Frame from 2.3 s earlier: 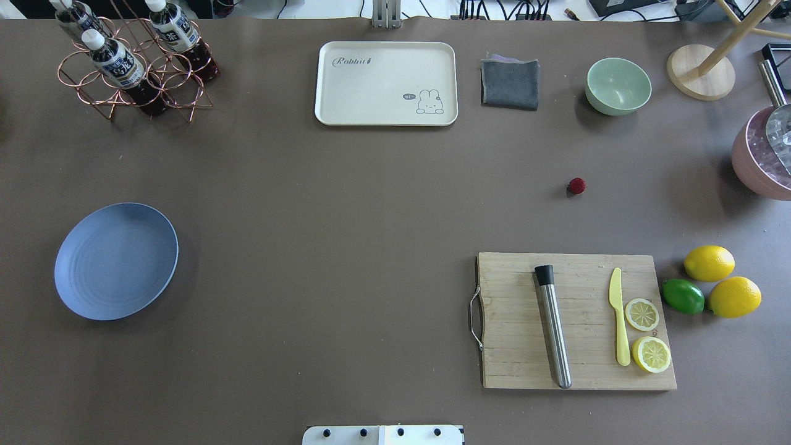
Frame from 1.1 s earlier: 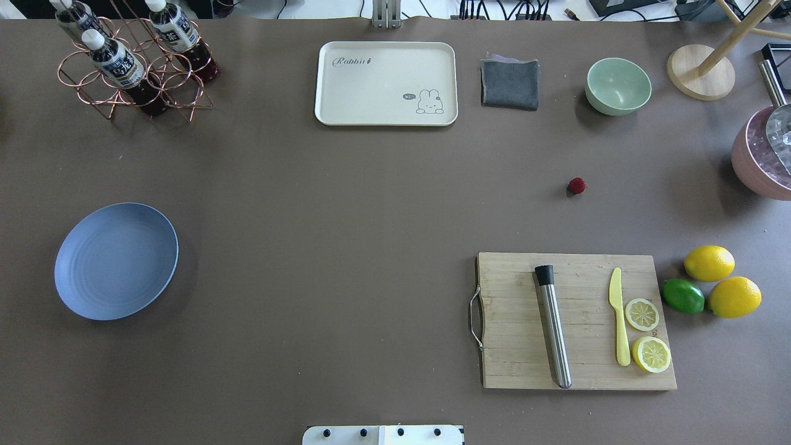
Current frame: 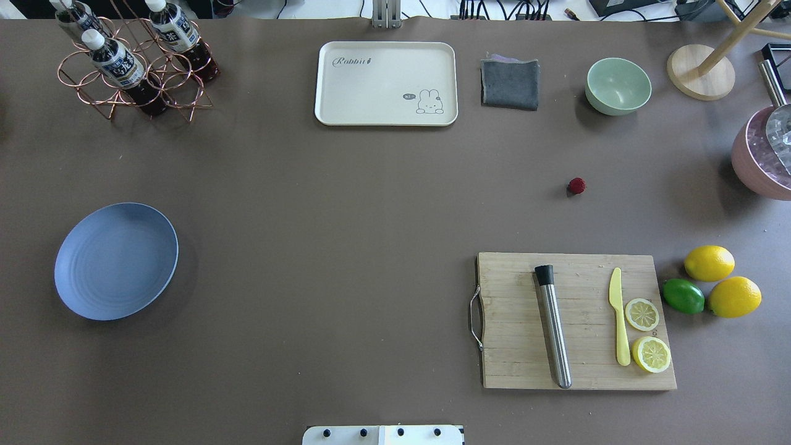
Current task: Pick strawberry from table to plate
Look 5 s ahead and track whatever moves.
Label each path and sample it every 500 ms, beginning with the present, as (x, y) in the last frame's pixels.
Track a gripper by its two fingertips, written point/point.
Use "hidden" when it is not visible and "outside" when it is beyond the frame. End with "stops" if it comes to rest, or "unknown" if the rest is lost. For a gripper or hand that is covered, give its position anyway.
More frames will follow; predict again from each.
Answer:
blue round plate: (116, 261) (116, 261) (116, 261) (116, 261) (126, 256) (159, 241) (194, 227) (288, 212) (377, 199) (386, 200) (387, 200)
robot's left gripper: outside outside outside/(11, 195) (38, 236)/(69, 246) (64, 250)/(89, 258) (87, 249)/(92, 251) (149, 209)/(151, 209) (246, 179)/(247, 180) (321, 188)/(322, 188) (325, 184)/(330, 185) (217, 161)/(251, 169)
robot's right gripper: outside outside outside outside outside outside outside outside outside outside (743, 183)/(789, 180)

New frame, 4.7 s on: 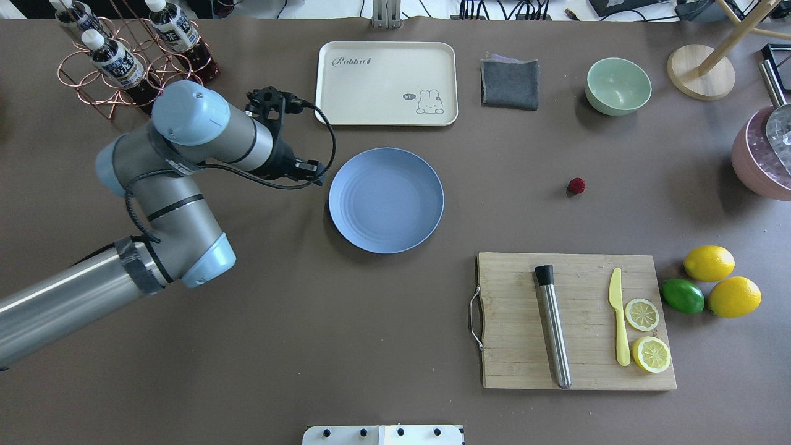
red strawberry: (576, 187) (576, 187) (576, 187) (576, 187) (576, 187) (576, 187) (553, 184) (528, 181) (504, 178) hidden hidden
robot's left gripper: (299, 178)/(316, 181) (165, 150)/(201, 162) outside/(36, 139) outside outside outside outside outside outside outside outside
robot's right gripper: outside (697, 175)/(744, 175) (594, 169)/(641, 174) (561, 168)/(607, 173) (555, 174)/(598, 178) (557, 178)/(593, 181) (561, 183)/(587, 185) (550, 185)/(565, 187) (491, 176)/(505, 181) (415, 187)/(428, 195) (386, 200)/(398, 208)

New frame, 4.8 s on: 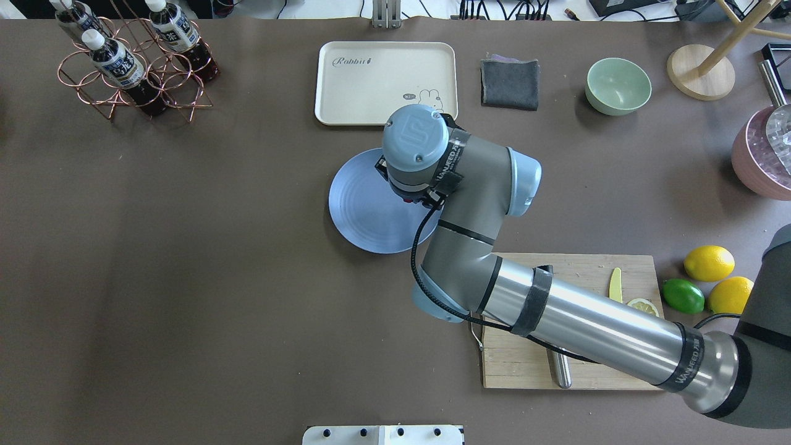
robot's right gripper: (389, 196)/(401, 205) (384, 205)/(396, 213) (378, 200)/(402, 217) (380, 180)/(417, 205) (452, 152)/(496, 170) (592, 125)/(645, 127) (704, 124)/(759, 118) outside outside outside outside

